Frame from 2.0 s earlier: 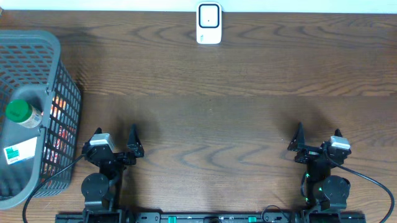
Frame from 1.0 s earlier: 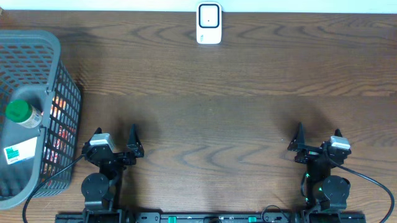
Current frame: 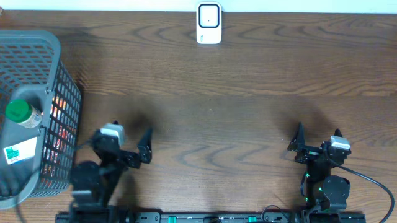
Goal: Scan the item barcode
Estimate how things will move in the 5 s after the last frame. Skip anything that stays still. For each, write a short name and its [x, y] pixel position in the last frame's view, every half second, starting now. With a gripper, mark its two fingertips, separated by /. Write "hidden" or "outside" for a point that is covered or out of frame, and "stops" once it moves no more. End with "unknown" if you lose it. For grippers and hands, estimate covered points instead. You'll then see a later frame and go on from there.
robot's left gripper: [118, 121]/[149, 128] [91, 84]/[131, 86] outside/[32, 69] outside [2, 124]/[18, 95] [10, 126]/[26, 100] [19, 128]/[33, 104] [23, 128]/[34, 112] outside [111, 74]/[133, 61] [178, 83]/[198, 78]

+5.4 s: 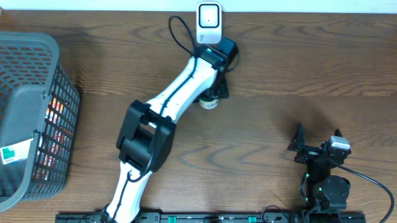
white jar with green lid: [210, 97] [213, 104] [216, 111] stops
white box with green label: [19, 151] [19, 151] [19, 151] [19, 151] [19, 151] hidden hidden hidden [37, 135] [102, 121] [160, 111]
robot's left gripper: [199, 98]/[218, 96] [211, 114]/[230, 113] [191, 83]/[224, 80] outside [2, 151]/[8, 117] [25, 159]/[28, 129] [29, 158]/[30, 139] [26, 156]/[27, 142] [15, 140]/[15, 121] [105, 122]/[115, 110] [154, 118]/[168, 112]

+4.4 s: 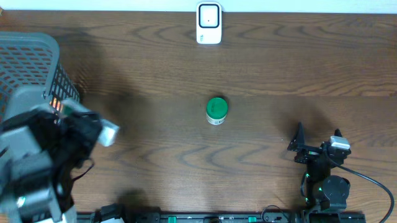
white box with green label: [90, 123] [148, 113] [171, 114] [174, 115] [174, 115] [174, 115] [174, 115] [174, 115] [174, 115] [174, 115] hidden
small orange packet: [55, 111] [55, 111] [55, 111] [55, 111] [55, 110] [56, 109] [57, 107] hidden hidden [98, 107] hidden
gray plastic basket: [30, 121] [30, 121] [30, 121] [30, 121] [31, 119] [32, 116] [33, 113] stops
robot's left gripper: [91, 128]/[98, 114] [150, 117]/[163, 111] [168, 124]/[193, 117] [64, 79]/[96, 51] outside/[15, 82] [35, 120]/[51, 94] [50, 117]/[66, 94] [56, 115]/[66, 102] outside/[8, 92] [71, 112]/[90, 97] [150, 113]/[170, 112]

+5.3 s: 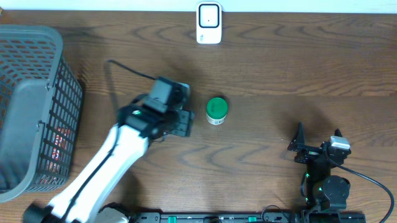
long red snack bar: [56, 152] [56, 152] [56, 152] [56, 152] [56, 152] [57, 153] [59, 156] [63, 157] [62, 159] [57, 162] hidden
robot's left gripper: [175, 118]/[193, 123] [178, 131]/[203, 141] [59, 85]/[103, 73] outside [21, 163]/[36, 131] [38, 176]/[55, 147] [40, 166]/[63, 142] [52, 149]/[56, 146] [69, 149]/[70, 148] [73, 152]/[74, 151] [55, 150]/[57, 148]

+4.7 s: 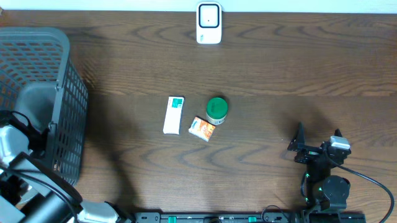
long red snack bar: [55, 162] hidden hidden [39, 160] hidden hidden hidden [37, 115] [100, 112] [161, 132] [202, 146]
robot's left gripper: [64, 153]/[64, 152] [49, 160]/[67, 139] [43, 156]/[62, 134] [19, 163]/[42, 142] [25, 169]/[48, 149] [38, 159]/[47, 151] [43, 160]/[49, 153] outside [107, 112]/[115, 111] [171, 119]/[175, 121] [210, 121]/[211, 127]

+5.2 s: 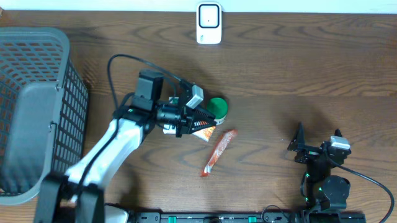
long red snack bar: [219, 152] [226, 157] [228, 158] [228, 158] [228, 158] [228, 158] [228, 158] [227, 158] [225, 158] stops
robot's left gripper: [215, 118]/[216, 122] [217, 103]/[216, 121] [193, 107]/[208, 122] [121, 121]/[155, 125] [106, 121]/[141, 120] [105, 121]/[140, 120] [105, 121]/[140, 120] [105, 123]/[140, 121] [105, 123]/[140, 121] [105, 123]/[140, 121] [105, 126]/[140, 124]
robot's right gripper: [302, 123]/[336, 129] [302, 123]/[336, 129] [302, 123]/[336, 129] [276, 129]/[303, 126] [243, 160]/[252, 164] [240, 167]/[249, 175] [227, 164]/[240, 171] [228, 155]/[235, 160] [218, 156]/[230, 158] [213, 162]/[228, 171] [214, 168]/[227, 182]

